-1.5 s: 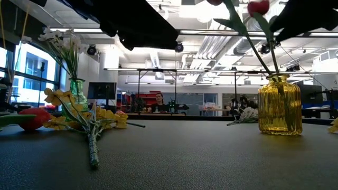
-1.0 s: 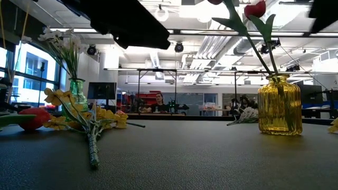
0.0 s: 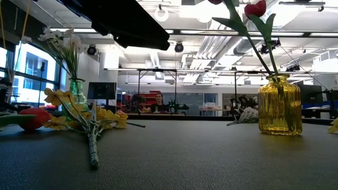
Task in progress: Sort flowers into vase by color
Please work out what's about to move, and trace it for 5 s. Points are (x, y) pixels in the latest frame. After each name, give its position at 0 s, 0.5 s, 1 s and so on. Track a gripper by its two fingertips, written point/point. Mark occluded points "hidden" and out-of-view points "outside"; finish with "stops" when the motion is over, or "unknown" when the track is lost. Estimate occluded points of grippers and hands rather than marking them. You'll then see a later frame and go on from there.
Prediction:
yellow flower bunch: (334, 126) (325, 100) (315, 75) (309, 59) hidden hidden hidden (162, 2) (154, 3) (150, 5) (148, 8)
red tulip: (269, 46) (269, 46) (269, 46) (266, 46) (259, 44) (257, 43) stops
left gripper: (162, 47)/(168, 47) (162, 47)/(168, 47) (162, 47)/(168, 47) (162, 46)/(169, 46) (161, 42)/(171, 42) outside outside outside (135, 9)/(140, 9) stops

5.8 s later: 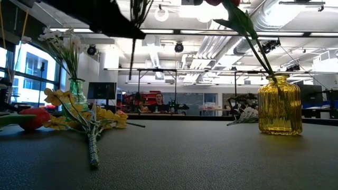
yellow flower bunch: (137, 21) (110, 26) (80, 31) (80, 37) (81, 43) (82, 51) (86, 60) stops
left gripper: (143, 37)/(145, 36) (113, 46)/(116, 45) (81, 50)/(85, 50) (81, 58)/(84, 57) (79, 56)/(87, 56) (77, 55)/(90, 55) (81, 35)/(93, 34) (88, 16)/(96, 12) outside outside outside

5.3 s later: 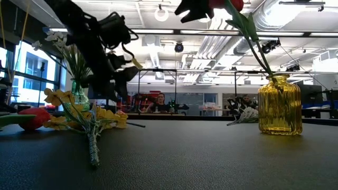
pinkish red tulip: (121, 120) (126, 121) (135, 121) (141, 121) (144, 121) (147, 121) (148, 121) (148, 121) (146, 116) (144, 81) (139, 31)
left gripper: (116, 102)/(127, 101) (121, 115)/(133, 115) (122, 115)/(133, 115) (126, 110)/(137, 108) (134, 106)/(144, 104) (143, 103)/(152, 100) (131, 107)/(143, 105) (128, 118)/(141, 117) (141, 114)/(149, 113) (151, 74)/(156, 73) (153, 29)/(157, 28)

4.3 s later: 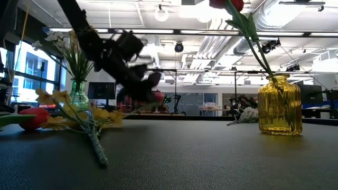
pinkish red tulip: (143, 108) (147, 42) (128, 15) (119, 7) (116, 8) (111, 11) hidden hidden hidden hidden hidden
left gripper: (150, 104)/(156, 103) (153, 29)/(157, 28) outside outside outside outside outside (134, 7)/(140, 7) (136, 10)/(142, 10) (138, 12)/(143, 13) outside

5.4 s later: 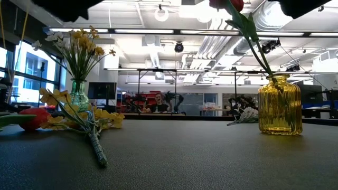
pinkish red tulip: (218, 3) (217, 4) (215, 5) (211, 8) (208, 13) (190, 24) (183, 29) (218, 25) (253, 21) (275, 22) (275, 32)
left gripper: outside outside (100, 6)/(106, 9) (98, 6)/(104, 9) (95, 5)/(101, 8) outside (185, 7)/(189, 6) (179, 25)/(182, 23) (172, 42)/(175, 40) (168, 52)/(171, 50) (168, 52)/(171, 50)

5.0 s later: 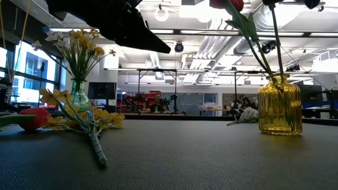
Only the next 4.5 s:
yellow flower bunch with wrapped stem: (84, 121) (84, 121) (84, 121) (84, 121) (84, 121) (84, 121) (84, 121) (84, 121) (85, 122) (92, 123)
pinkish red tulip: (276, 31) (265, 45) stops
left gripper: (168, 52)/(171, 50) (168, 53)/(171, 50) (133, 56)/(136, 54) outside outside outside outside (30, 73)/(51, 62) (52, 109)/(86, 100) (76, 121)/(101, 116)
right gripper: (264, 3)/(269, 5) (259, 7)/(262, 8) outside outside outside outside outside outside outside outside

